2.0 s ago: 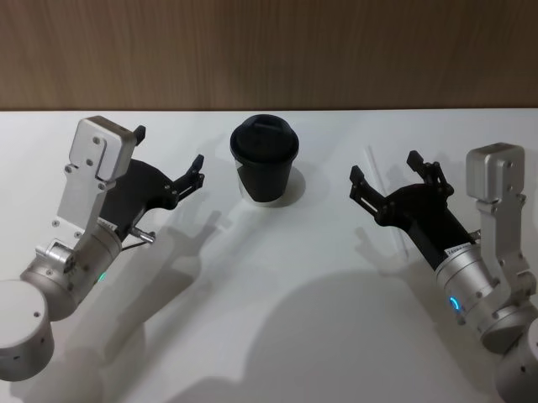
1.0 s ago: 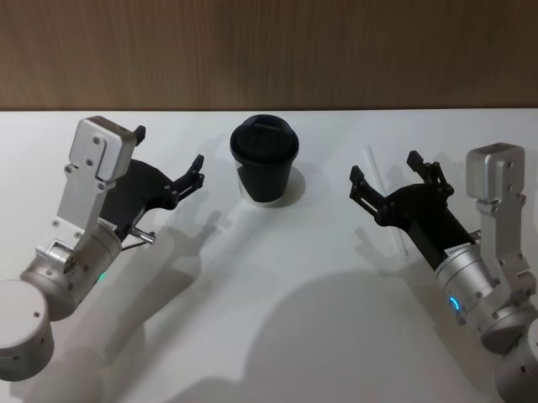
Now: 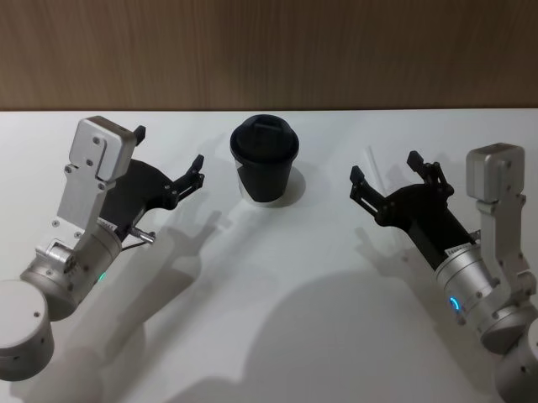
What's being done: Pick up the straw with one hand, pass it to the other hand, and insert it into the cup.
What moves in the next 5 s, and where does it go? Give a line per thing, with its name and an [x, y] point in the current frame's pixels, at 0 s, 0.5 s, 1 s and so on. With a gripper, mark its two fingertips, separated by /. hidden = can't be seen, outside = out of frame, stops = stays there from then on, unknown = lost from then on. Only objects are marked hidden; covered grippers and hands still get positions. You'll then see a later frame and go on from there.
robot's right gripper: [356, 170]/[413, 155] [359, 182]/[414, 165] [362, 197]/[416, 182] [367, 211]/[420, 197] [373, 220]/[425, 203] [375, 225]/[427, 209] [376, 231]/[428, 216] [379, 233]/[426, 218] [390, 230]/[414, 222] [402, 228]/[406, 227] [404, 228]/[406, 227]

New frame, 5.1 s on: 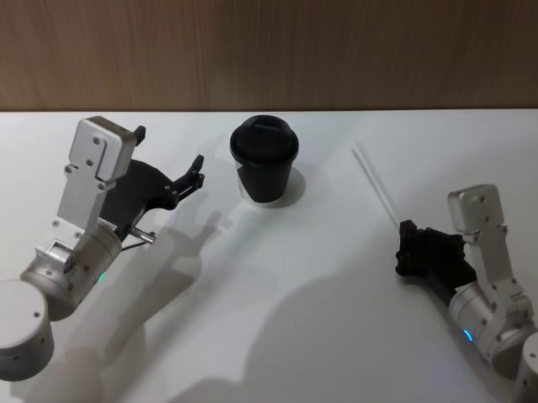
white plastic straw: [384, 201] [398, 162] [401, 115] [389, 76] [376, 69] [371, 65] stops
robot's left gripper: [143, 129]/[199, 158] [143, 129]/[199, 158] [143, 129]/[199, 158] [143, 129]/[199, 158] [143, 129]/[199, 158] [143, 129]/[199, 158] [153, 118]/[208, 149] [170, 91]/[223, 122] [201, 56]/[248, 80] [245, 33]/[281, 38] [286, 30]/[315, 23]
robot's right gripper: [405, 225]/[407, 225] [417, 197]/[419, 196] [425, 158]/[427, 157] [420, 126]/[422, 125] [409, 111]/[411, 110] [406, 107]/[408, 106] stops

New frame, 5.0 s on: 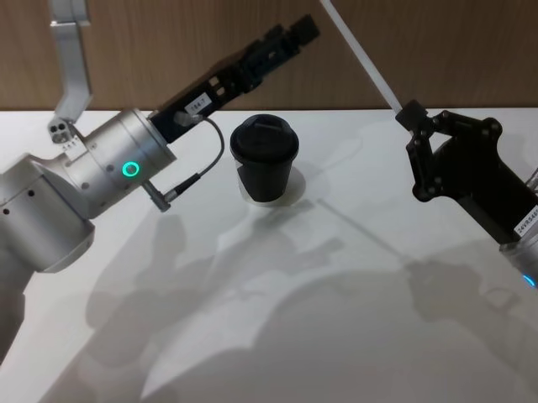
white plastic straw: [369, 65] [369, 65] [369, 65] [369, 65] [369, 65] [369, 65] [369, 66] [368, 68] [361, 69] [337, 71] [310, 67]
robot's left gripper: [286, 30]/[315, 23] [311, 27]/[335, 15] [328, 23]/[351, 11] [334, 21]/[357, 7] [335, 19]/[359, 6] [341, 15]/[358, 7] [344, 15]/[349, 12] [343, 15]/[344, 15] [340, 19]/[341, 19] [326, 31]/[328, 31] [304, 27]/[306, 28]
robot's right gripper: [405, 106]/[407, 104] [405, 106]/[407, 104] [405, 106]/[407, 104] [405, 106]/[407, 104] [405, 106]/[407, 104] [405, 106]/[407, 104] [405, 106]/[407, 104] [399, 108]/[409, 99] [382, 119]/[420, 83] [372, 131]/[432, 74] [372, 131]/[432, 74]

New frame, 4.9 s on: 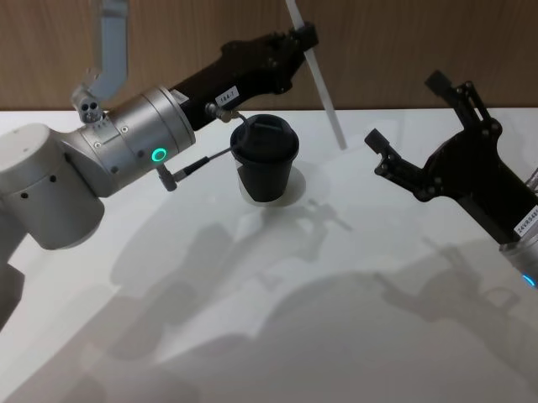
white plastic straw: [315, 69] [291, 59] [280, 57] [269, 57] [263, 65] [262, 69] [263, 72] [264, 76] [266, 87] [266, 123] [266, 141]
robot's left gripper: [308, 29]/[310, 29] [291, 20]/[293, 22] [283, 23]/[286, 25] [274, 25]/[277, 27] [268, 36]/[271, 38] [267, 41]/[270, 43] [267, 43]/[270, 45] [269, 47]/[271, 49] [270, 49]/[276, 52] [262, 42]/[292, 58] [252, 38]/[305, 67]

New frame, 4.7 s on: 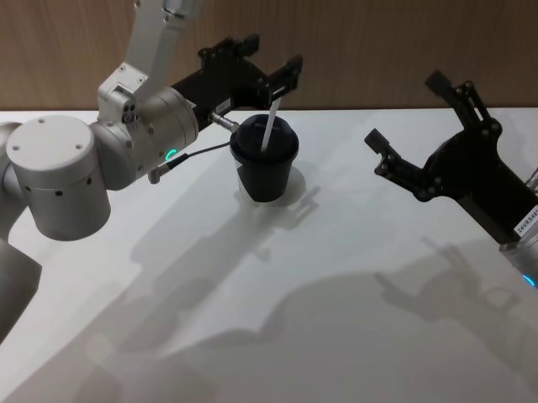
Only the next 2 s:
white plastic straw: [266, 138] [265, 143] [264, 149] [263, 154] [263, 154]
robot's left gripper: [257, 39]/[297, 60] [257, 44]/[311, 74] [265, 70]/[315, 103] [260, 84]/[309, 116] [258, 88]/[307, 120]
robot's right gripper: [372, 131]/[432, 74] [371, 123]/[431, 71] [366, 99]/[423, 61] [356, 83]/[412, 54] [352, 78]/[407, 53]

